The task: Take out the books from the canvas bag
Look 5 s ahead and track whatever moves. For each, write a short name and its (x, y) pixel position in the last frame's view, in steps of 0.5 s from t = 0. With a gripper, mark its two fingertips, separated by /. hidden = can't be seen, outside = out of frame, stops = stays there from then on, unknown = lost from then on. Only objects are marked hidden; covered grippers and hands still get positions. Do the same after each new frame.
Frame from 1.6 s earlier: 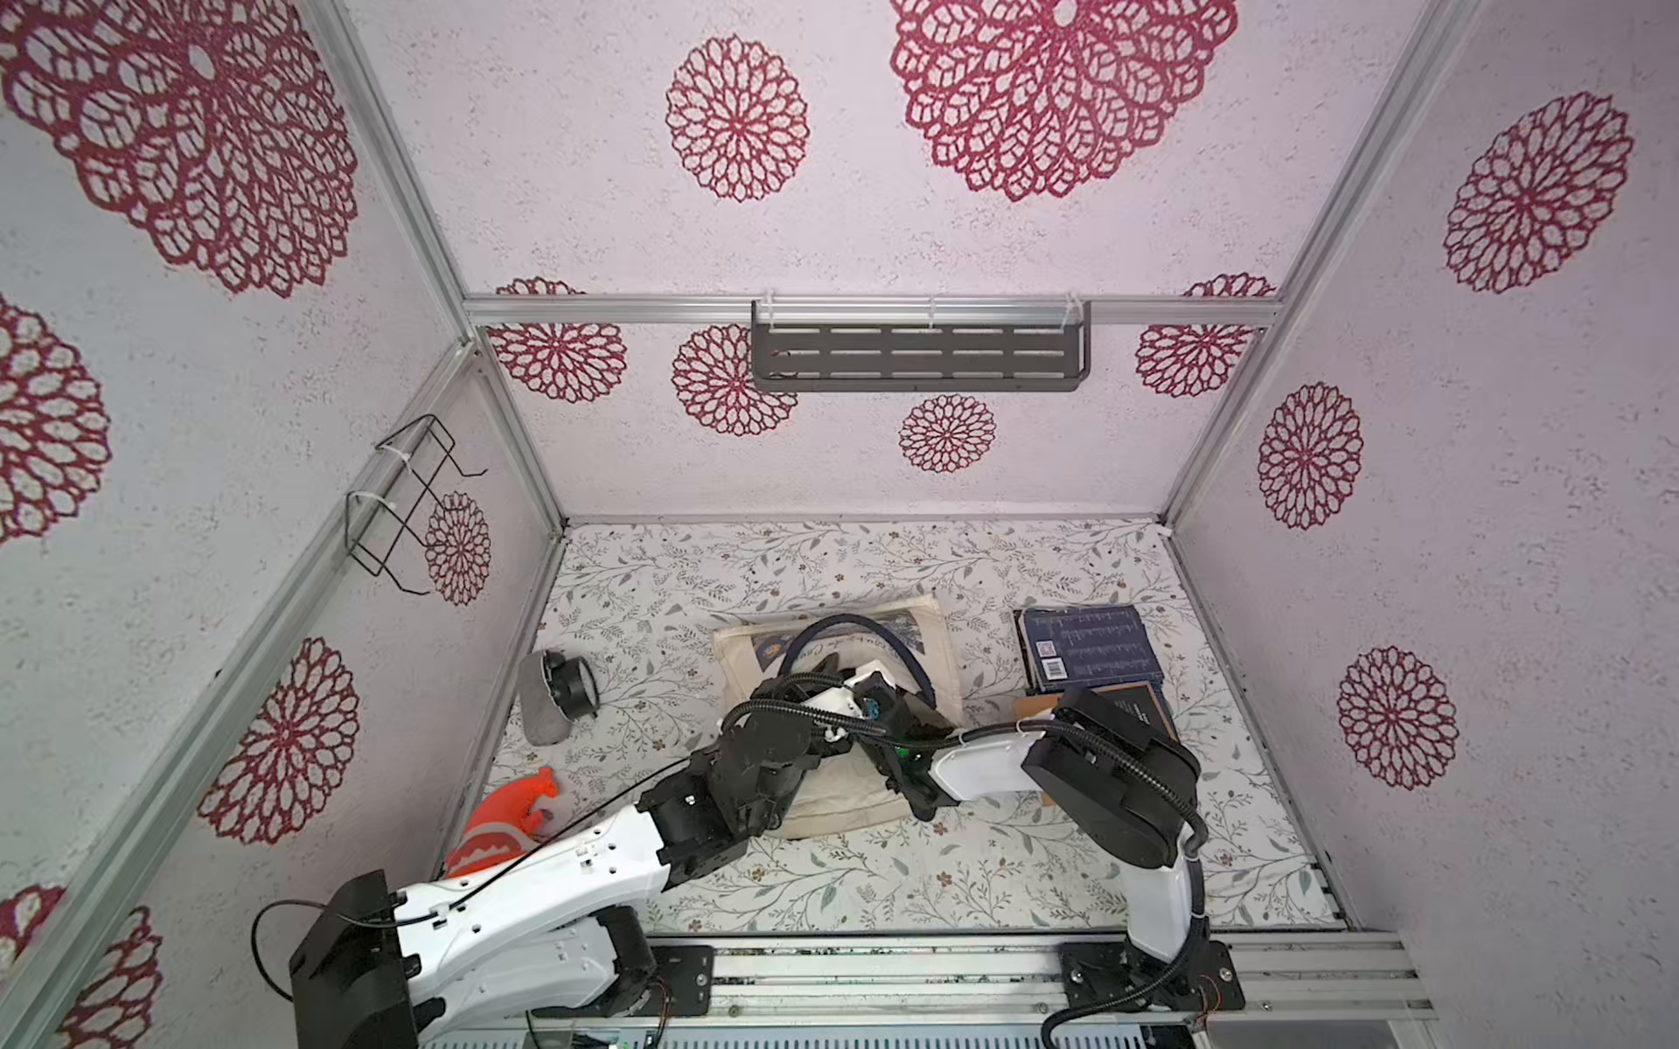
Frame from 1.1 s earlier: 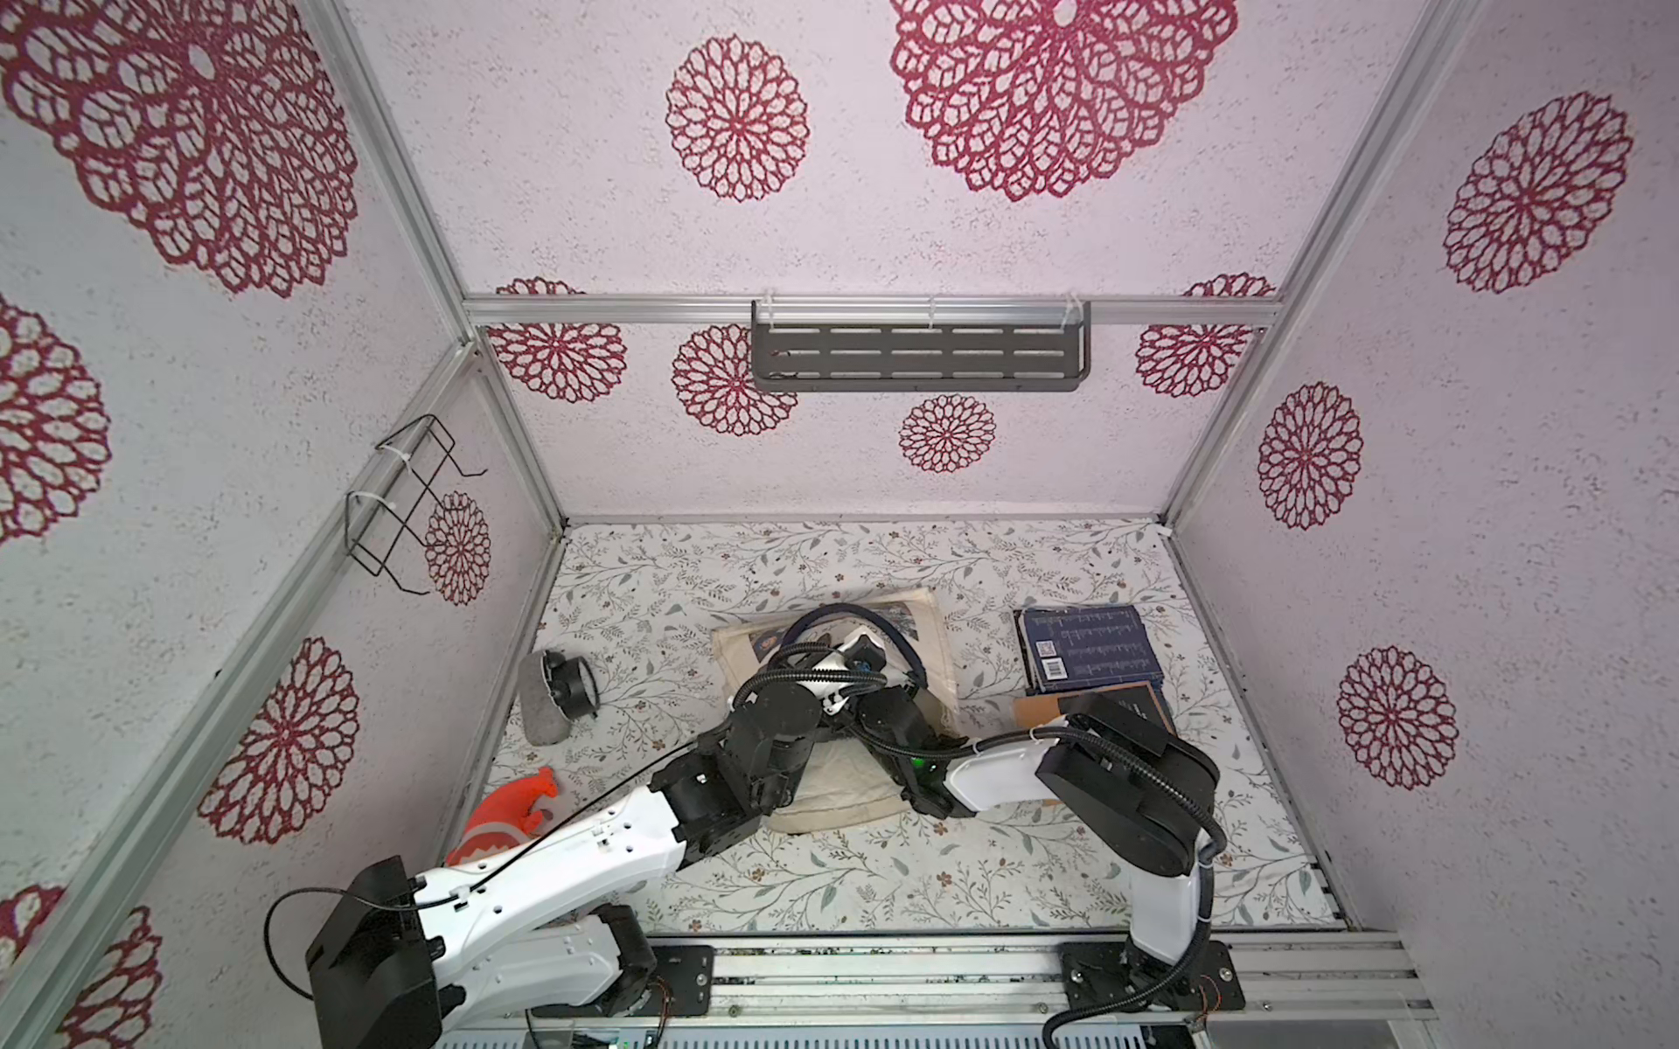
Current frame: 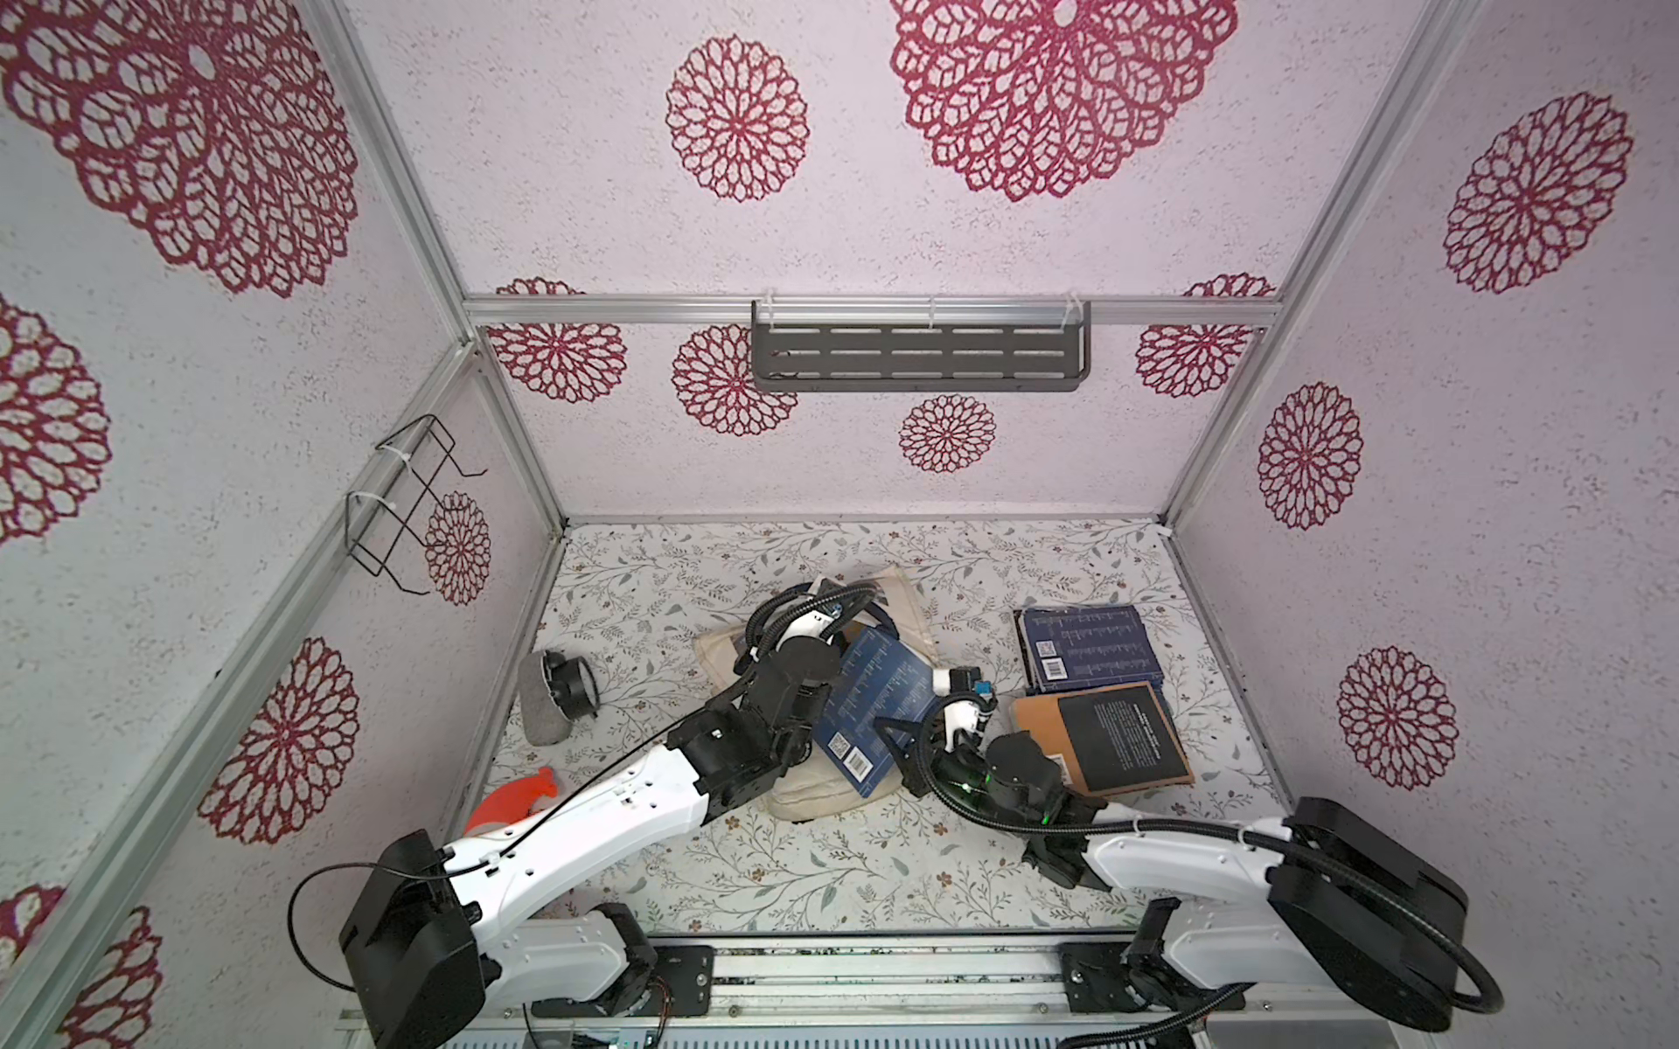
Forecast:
blue book: (874, 711) (995, 687) (1099, 677) (1119, 709) (1116, 721) (1104, 722) (1103, 731) (1113, 745) stops
robot's right gripper: (876, 722)/(880, 720) (956, 708)/(961, 705) (1092, 700)/(1097, 702) (1105, 729)/(1109, 734) (1108, 737)/(1110, 743) (1097, 740)/(1099, 745) (1099, 744)/(1105, 758) (1105, 720)/(1130, 773) (1106, 727)/(1135, 789) (1112, 730)/(1143, 795) (1116, 694)/(1143, 752)

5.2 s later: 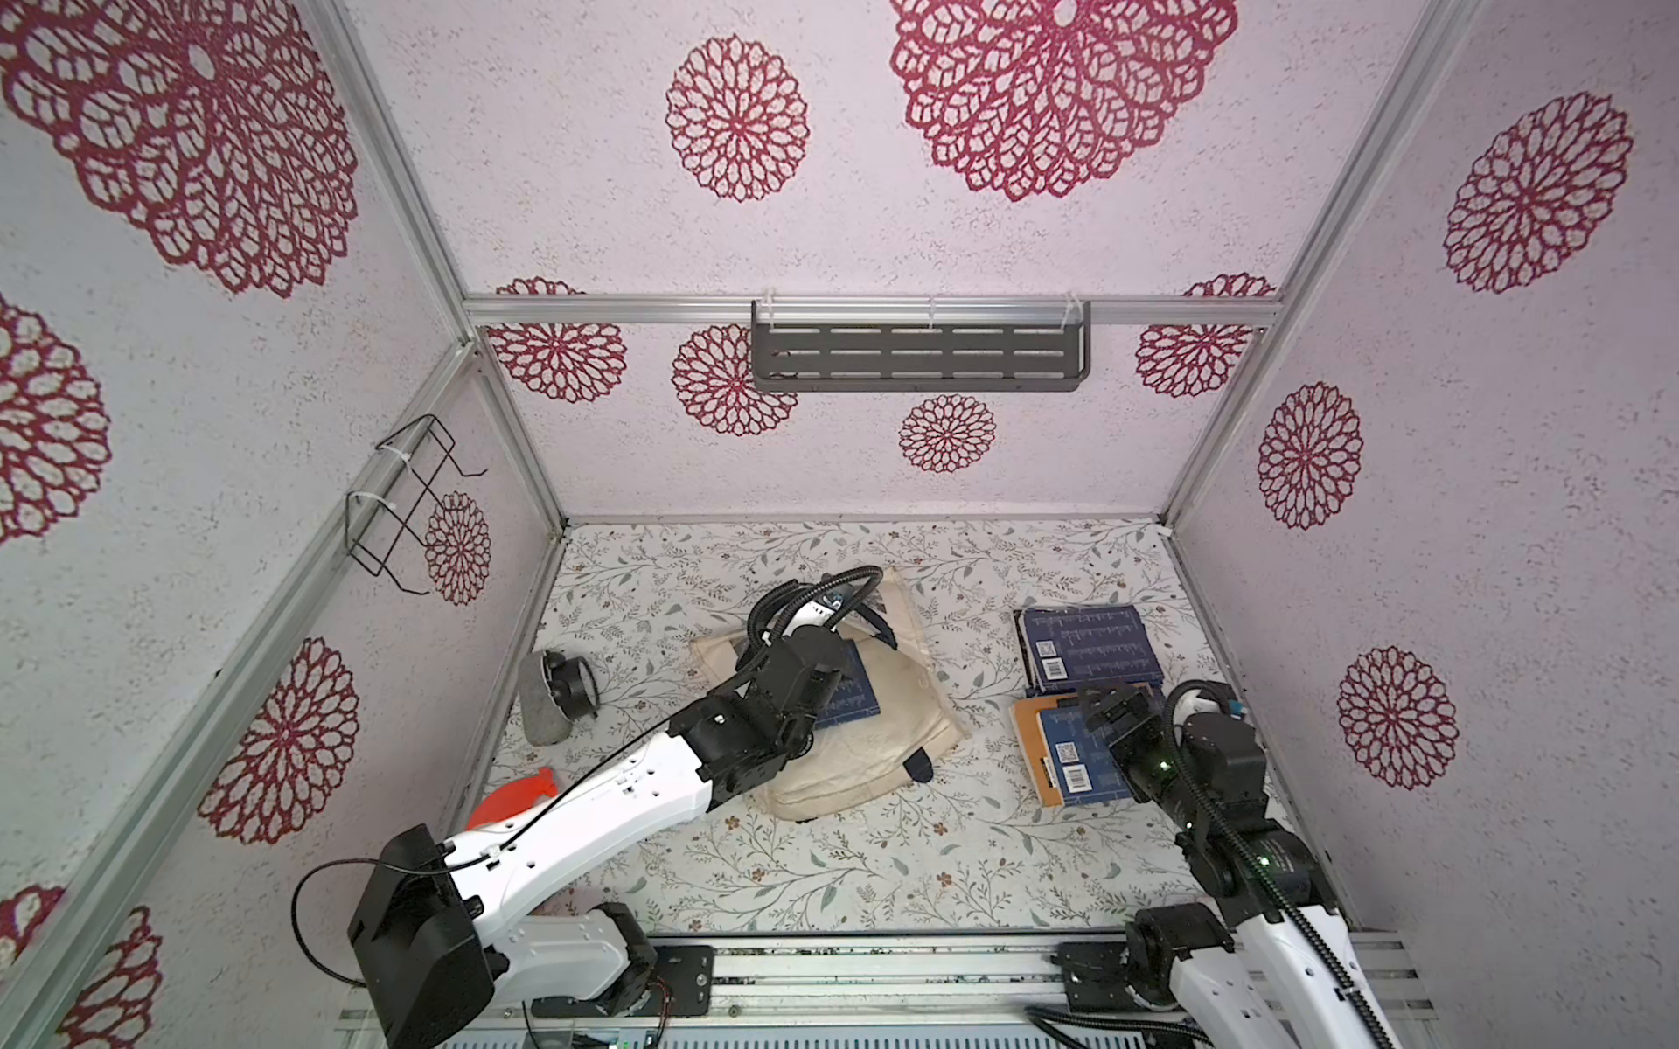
robot's right gripper: (1077, 687)/(1109, 738) (980, 708)/(1019, 740) (892, 735)/(937, 753) (825, 744)/(867, 763) (792, 736)/(826, 758) (791, 710)/(816, 730) (800, 693)/(818, 708) (805, 678)/(819, 691) (789, 658)/(799, 667) (802, 675)/(806, 678) (821, 691)/(825, 694)

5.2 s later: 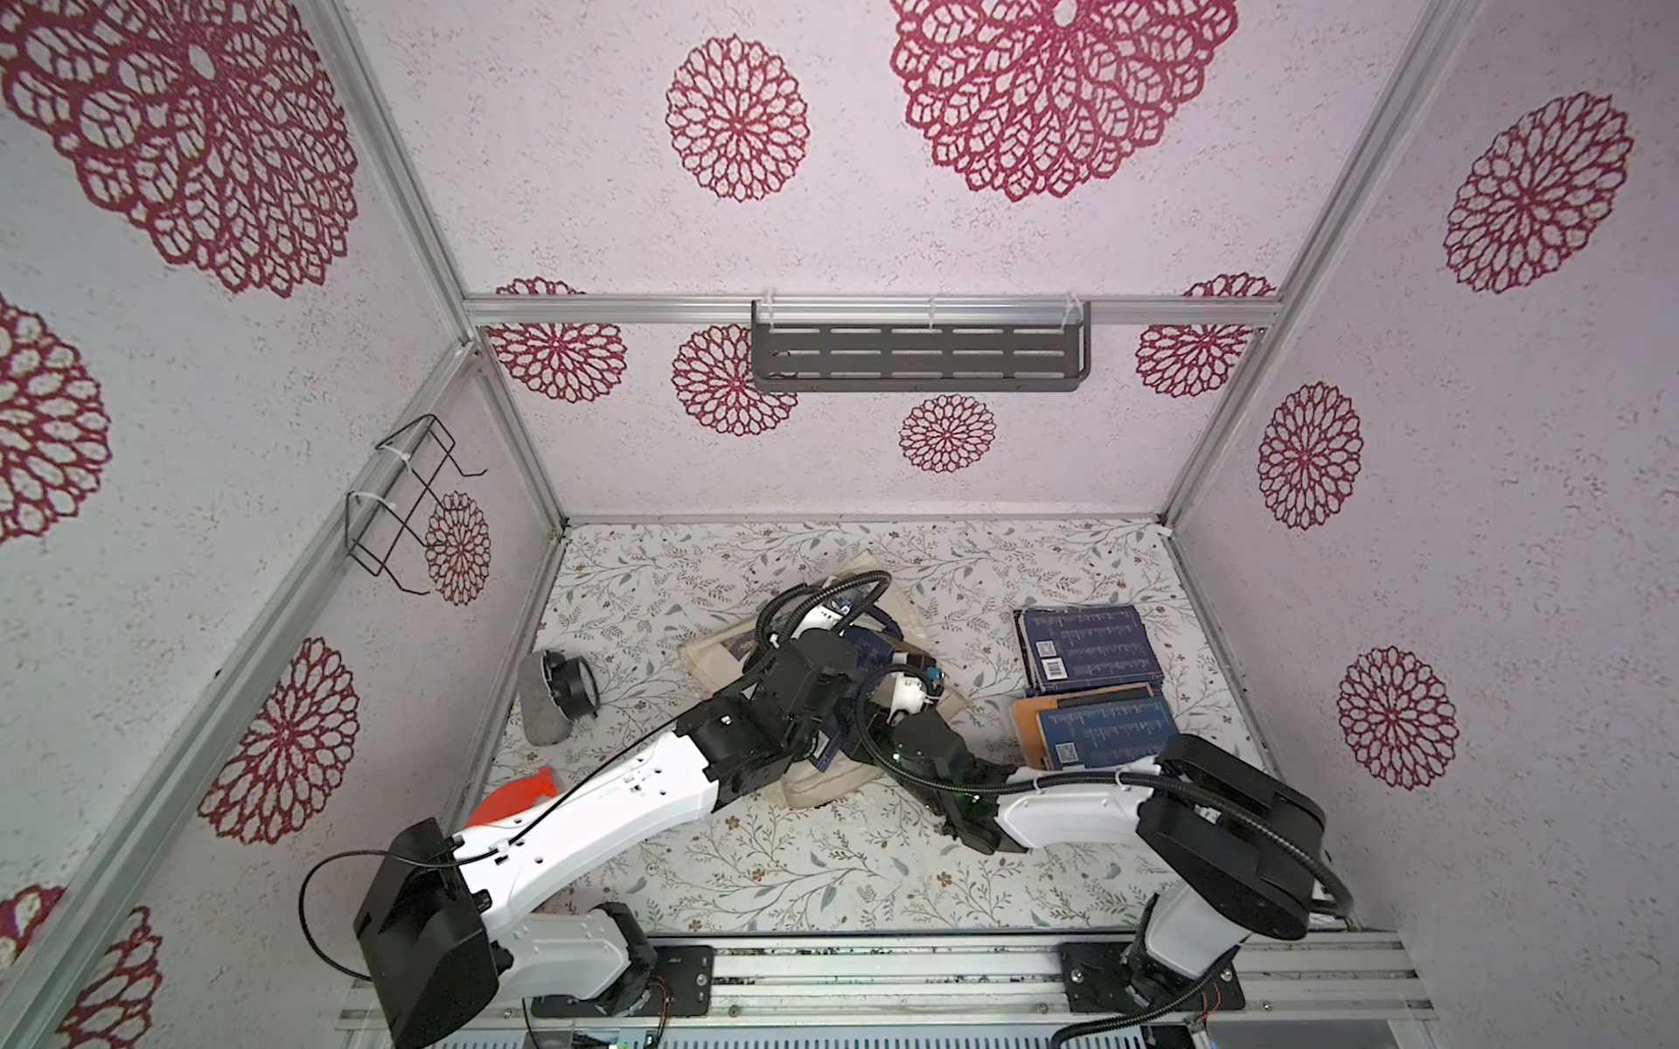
blue book: (850, 690) (905, 698) (1034, 658) (1090, 640) stops
robot's right gripper: (835, 701)/(839, 702) (908, 717)/(912, 717) (1019, 685)/(1024, 686) (1086, 653)/(1089, 657) (1103, 649)/(1104, 654) (1104, 650)/(1105, 655) (1097, 631)/(1103, 658) (1094, 637)/(1102, 675) stops

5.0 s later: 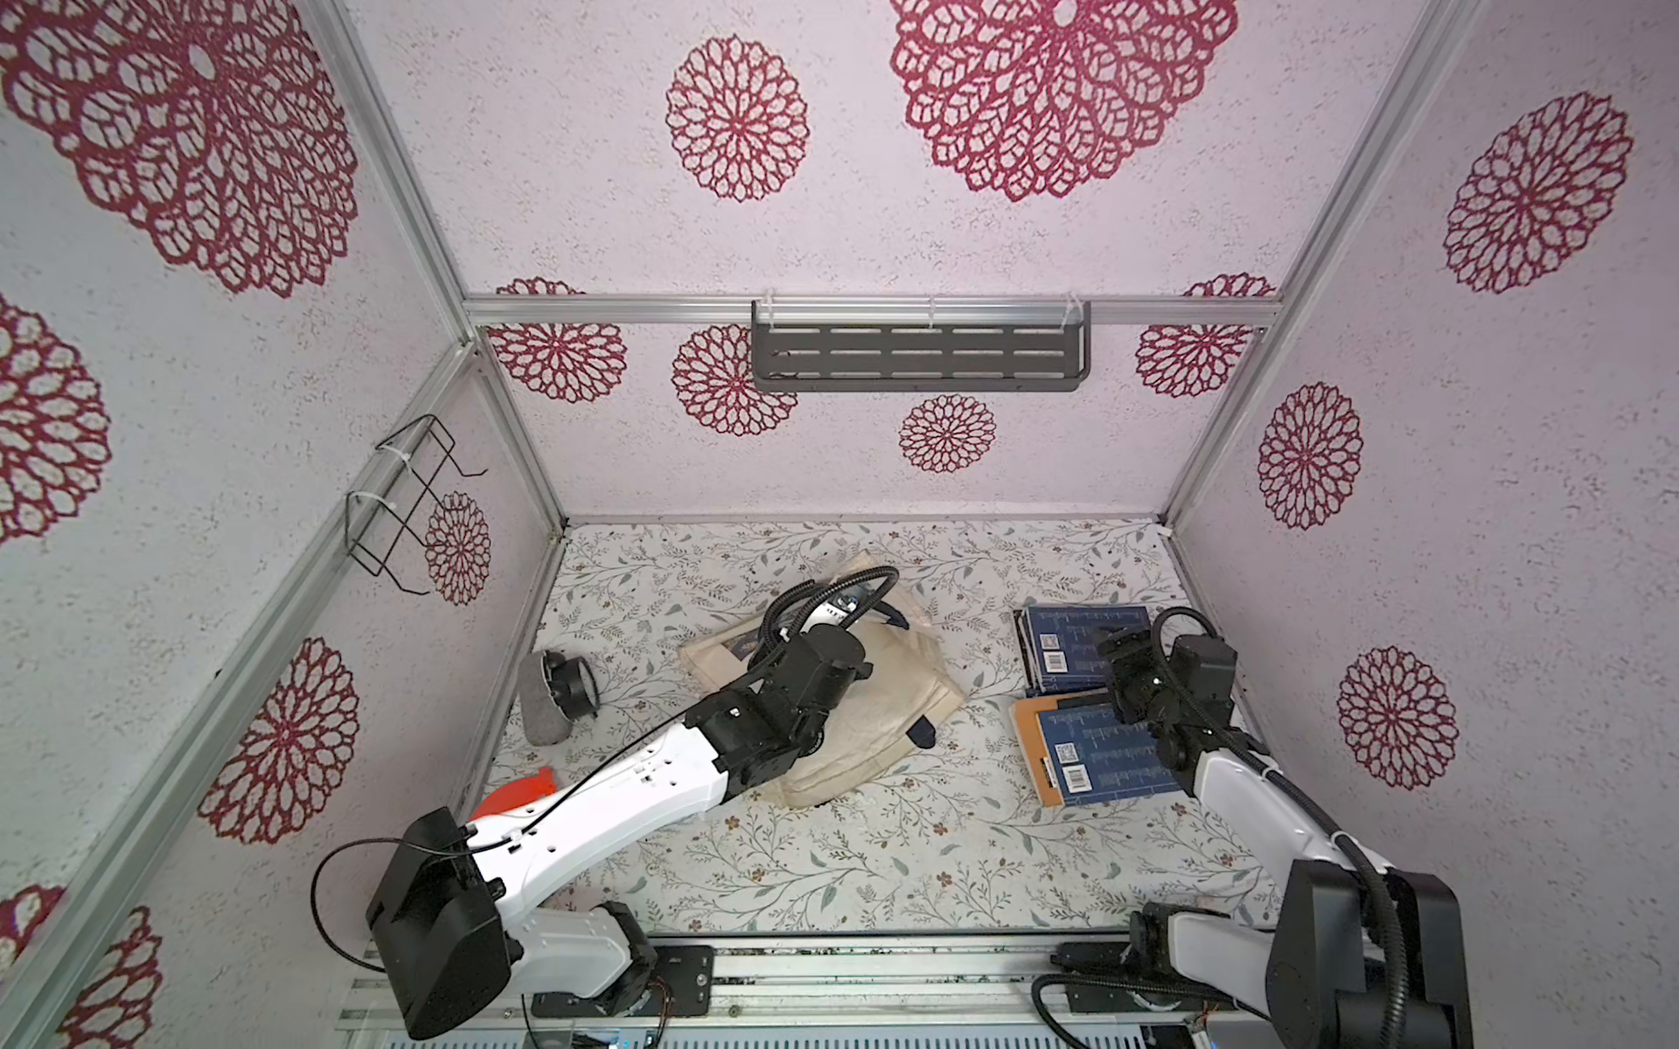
robot's right gripper: (1096, 627)/(1108, 672) (1026, 647)/(1050, 683) (932, 698)/(967, 721) (868, 725)/(908, 740) (826, 722)/(867, 737) (810, 721)/(849, 737) (796, 708)/(828, 727) (788, 700)/(816, 719) (800, 678)/(824, 694) (810, 657)/(826, 667) (811, 659)/(815, 662)

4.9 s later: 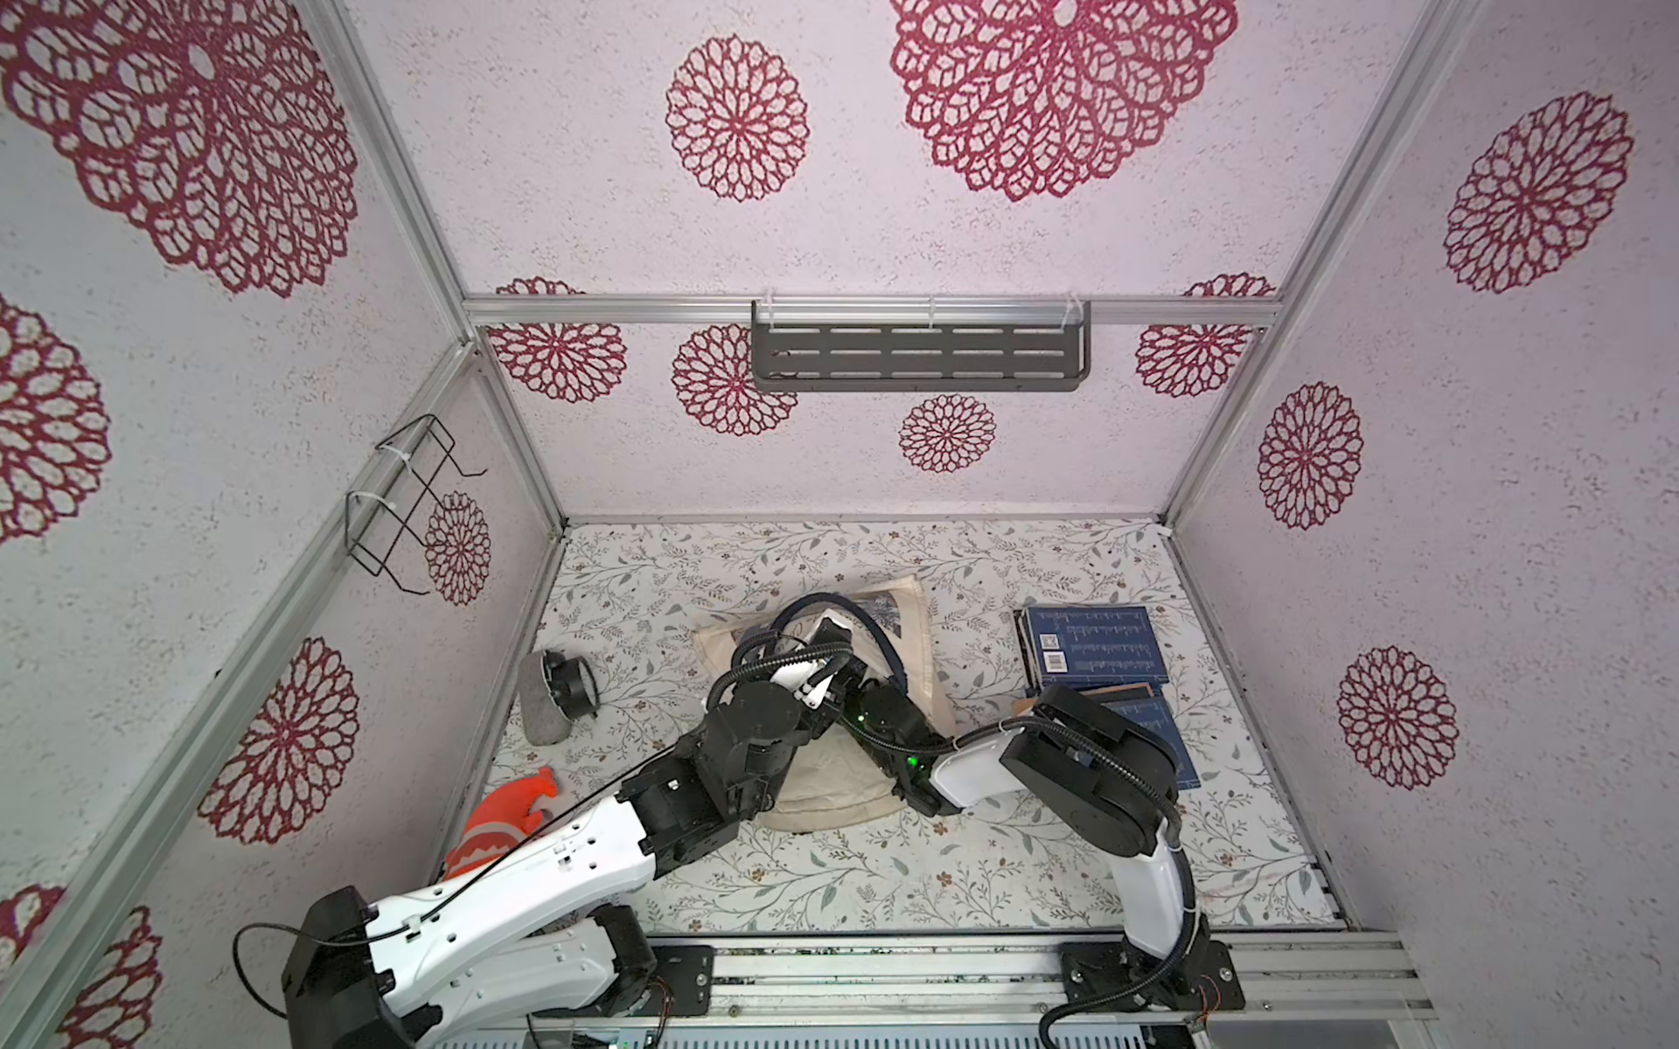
blue book: hidden (837, 684) (846, 698) (864, 696) (891, 697) (949, 682) (1013, 663) (1090, 657) (1108, 637) stops
robot's right gripper: (812, 658)/(816, 661) (825, 681)/(829, 683) (842, 686)/(846, 687) (864, 682)/(868, 681) (899, 690)/(904, 689) (938, 677)/(942, 676) (1017, 662)/(1022, 663) (1105, 661)/(1109, 664) (1124, 631)/(1127, 636) (1143, 622)/(1144, 627) (1131, 631)/(1133, 637)

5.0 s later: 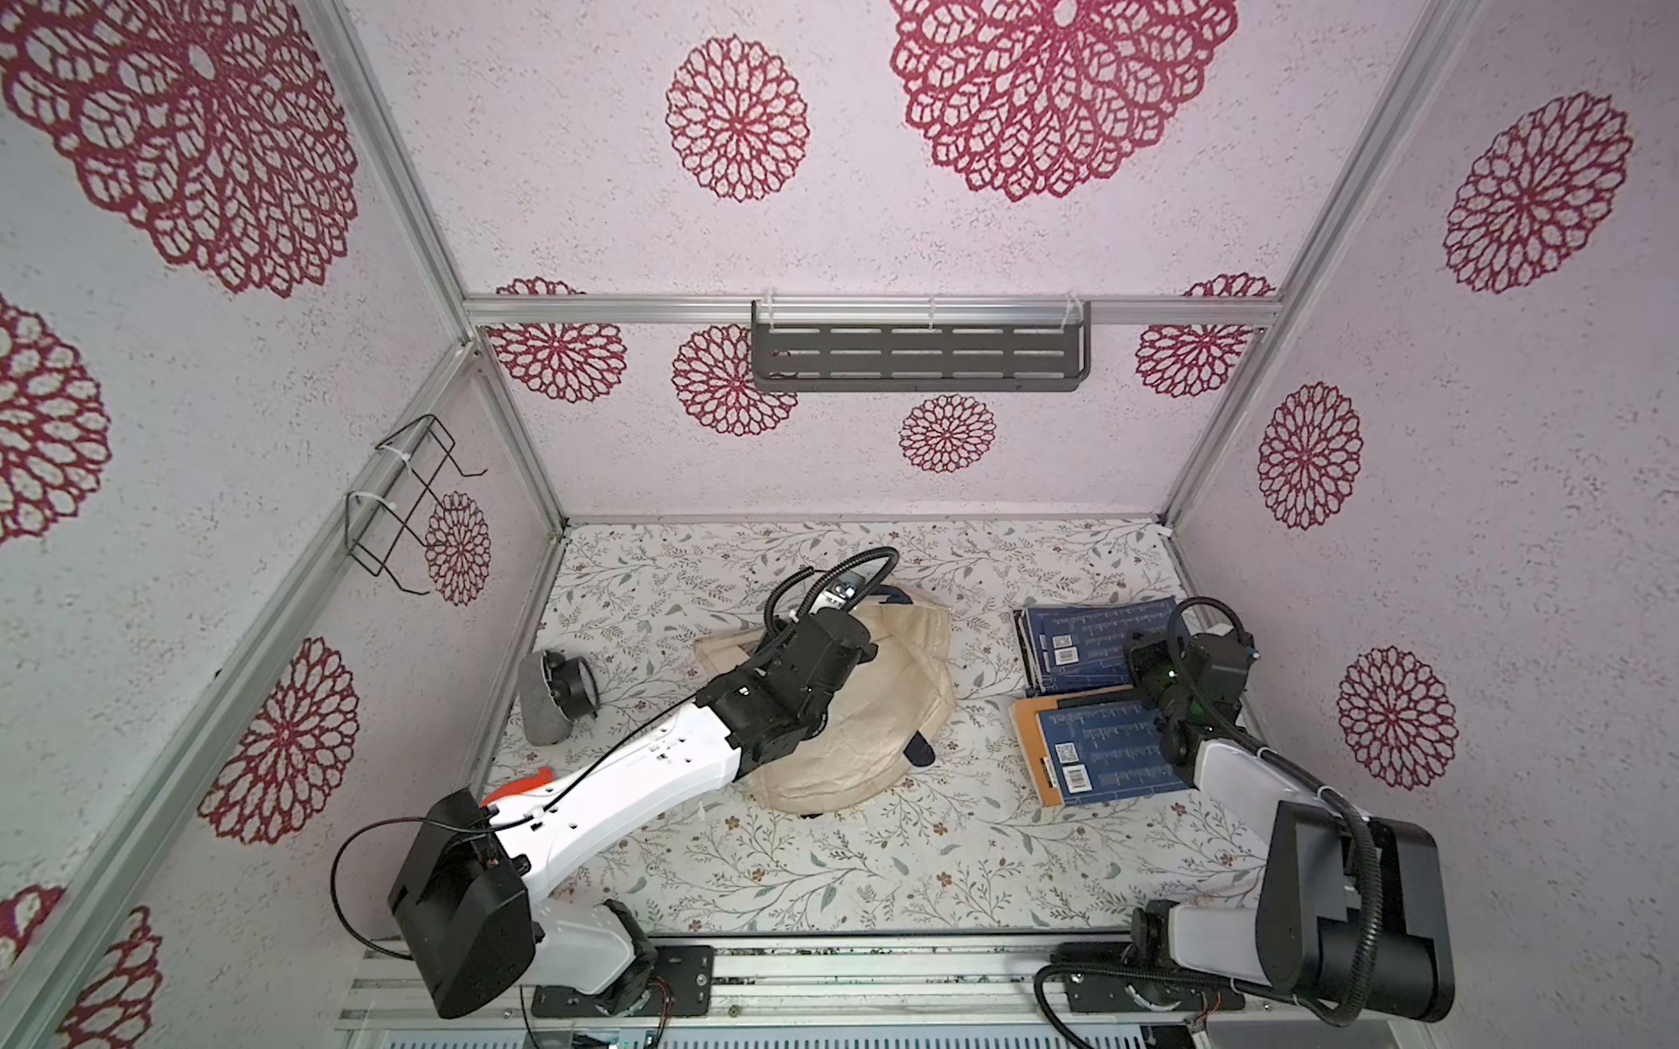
robot's right gripper: (1131, 631)/(1133, 637) (1122, 631)/(1124, 636) (1115, 629)/(1122, 652) (1114, 636)/(1126, 668) (1116, 640)/(1126, 673) (1127, 632)/(1142, 677) (1061, 633)/(1092, 679) (988, 670)/(1026, 701) (931, 693)/(969, 709) (887, 721)/(927, 729) (863, 742)/(900, 753)

